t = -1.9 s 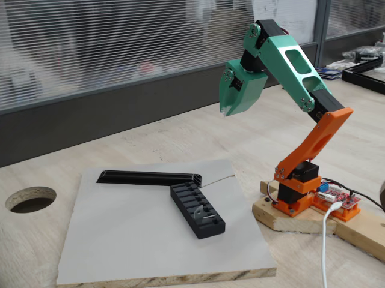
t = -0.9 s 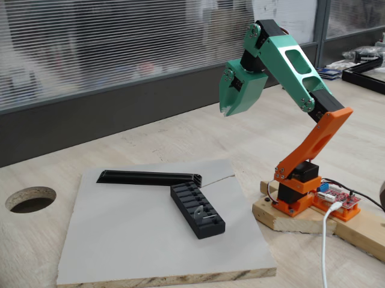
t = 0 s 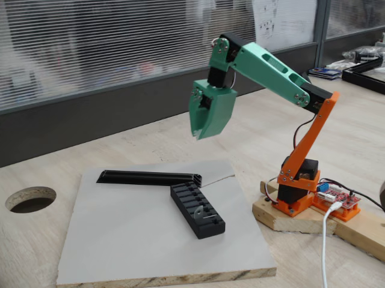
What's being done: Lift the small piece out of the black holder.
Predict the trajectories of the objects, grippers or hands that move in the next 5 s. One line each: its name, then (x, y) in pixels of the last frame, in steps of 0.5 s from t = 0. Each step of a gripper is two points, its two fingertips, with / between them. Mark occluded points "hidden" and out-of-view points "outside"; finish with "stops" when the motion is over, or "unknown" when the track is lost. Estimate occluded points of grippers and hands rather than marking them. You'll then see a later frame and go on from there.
gripper: (211, 141)/(213, 142) (203, 159)/(204, 160) (211, 179)/(211, 180) (199, 190)/(199, 194) (197, 198)/(200, 205) (197, 204)/(200, 211) (198, 209)/(201, 216) (192, 210)/(195, 217) (190, 201)/(192, 208) (195, 206)/(197, 214) (209, 209)/(212, 218)

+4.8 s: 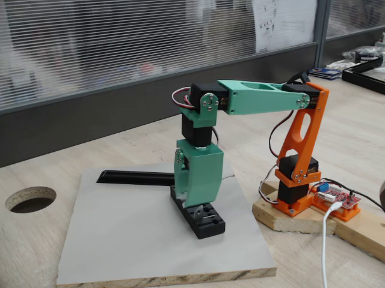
gripper: (207, 209)/(210, 217) (209, 209)/(212, 218) (209, 210)/(216, 225) (206, 217)/(213, 236) (208, 218)/(215, 237) (199, 227)/(206, 246) (196, 221)/(203, 239) stops

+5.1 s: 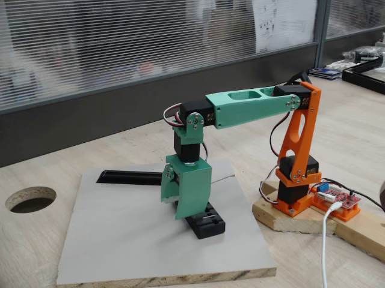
small metal bracket: (203, 214) (203, 214) (203, 214) (203, 214) (203, 214) (203, 214) (204, 215) (204, 215) (205, 216) (207, 218) (209, 220)
black slotted holder: (197, 210) (197, 210) (197, 210) (197, 210) (197, 210) (197, 210) (198, 210) (198, 211) (198, 212) (199, 215) (200, 218)
gripper: (196, 221)/(204, 239) (196, 220)/(203, 239) (203, 224)/(210, 243) (204, 228)/(213, 247) (202, 229)/(210, 248) (203, 229)/(211, 248) (202, 229)/(210, 248) (202, 229)/(205, 238) (202, 229)/(205, 238) (202, 229)/(204, 233) (202, 228)/(202, 229)

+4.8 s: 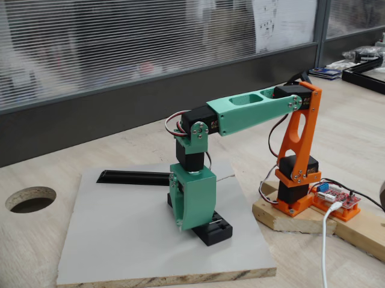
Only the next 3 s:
small metal bracket: (209, 220) (209, 220) (204, 214) (199, 208) (195, 172) (194, 147) (195, 135)
gripper: (202, 228)/(202, 229) (202, 228)/(202, 228) (198, 219)/(198, 220) (194, 213)/(194, 213) (186, 172)/(186, 172) (191, 138)/(191, 138) (191, 132)/(191, 132)

